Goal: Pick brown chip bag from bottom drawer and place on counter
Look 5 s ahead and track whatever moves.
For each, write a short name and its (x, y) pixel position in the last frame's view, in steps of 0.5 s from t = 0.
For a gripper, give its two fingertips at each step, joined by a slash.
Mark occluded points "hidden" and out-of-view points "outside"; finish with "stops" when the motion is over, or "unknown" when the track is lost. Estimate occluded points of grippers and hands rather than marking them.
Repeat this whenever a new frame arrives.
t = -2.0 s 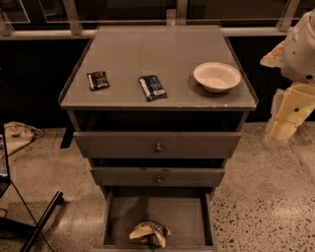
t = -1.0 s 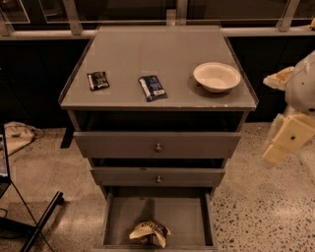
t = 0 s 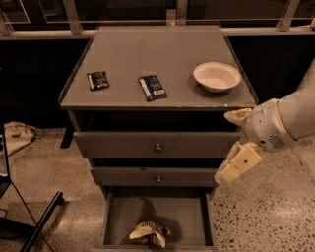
robot gripper with yellow fingers: (217, 181)/(225, 115) (205, 199)/(213, 134) (191, 216)/(204, 157) (182, 223)/(199, 169) (182, 223)/(199, 168) (174, 238)/(192, 189) (166, 248)/(183, 206) (156, 248)/(174, 207) (151, 249)/(170, 207) (148, 250)/(169, 209) (146, 250)/(169, 214)

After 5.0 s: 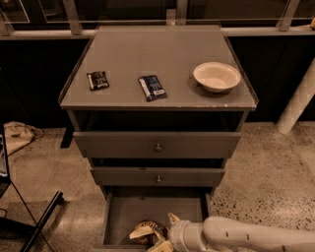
brown chip bag: (150, 234) (150, 234) (150, 234) (150, 234) (149, 232) (149, 232) (147, 234) (154, 224) (155, 218) (157, 215) (157, 215)
robot gripper with yellow fingers: (146, 250)/(169, 214) (141, 249)/(166, 210) (138, 247)/(164, 210) (138, 244)/(160, 215) (140, 235)/(149, 222) (143, 229)/(146, 224) (144, 229)/(146, 224) (152, 215)/(155, 211) (156, 209)/(159, 205) (159, 206)/(162, 201) (159, 206)/(161, 201)

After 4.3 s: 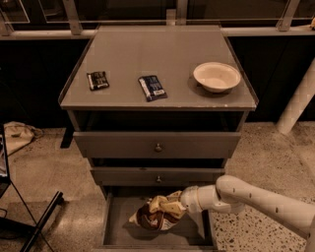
brown chip bag: (157, 215) (157, 215) (158, 216) (159, 213) (164, 198) (165, 182) (165, 168) (166, 167) (166, 160) (169, 135) (165, 105)
robot gripper with yellow fingers: (159, 205)/(162, 201) (159, 206)/(162, 201) (159, 207)/(161, 202) (160, 205)/(162, 199) (165, 188)/(167, 183) (166, 172)/(168, 166) (166, 158)/(169, 152) (167, 157)/(170, 151) (168, 150)/(171, 143) (170, 124)/(174, 115) (166, 89)/(170, 81)

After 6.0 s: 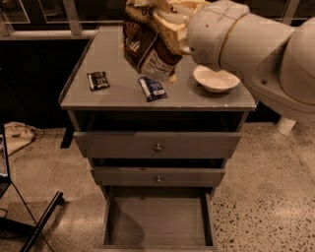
brown chip bag: (152, 38) (152, 36) (152, 33) (159, 25) (168, 21) (171, 24) (170, 27) (172, 31) (173, 32) (171, 35) (164, 42)
robot gripper with yellow fingers: (151, 11)/(157, 3) (151, 8)/(157, 2) (151, 5)/(157, 0) (159, 0)/(165, 0) (167, 0)/(173, 0) (170, 0)/(176, 0) (169, 1)/(175, 0) (171, 7)/(177, 2) (171, 8)/(177, 3) (169, 11)/(183, 2) (162, 18)/(199, 1)

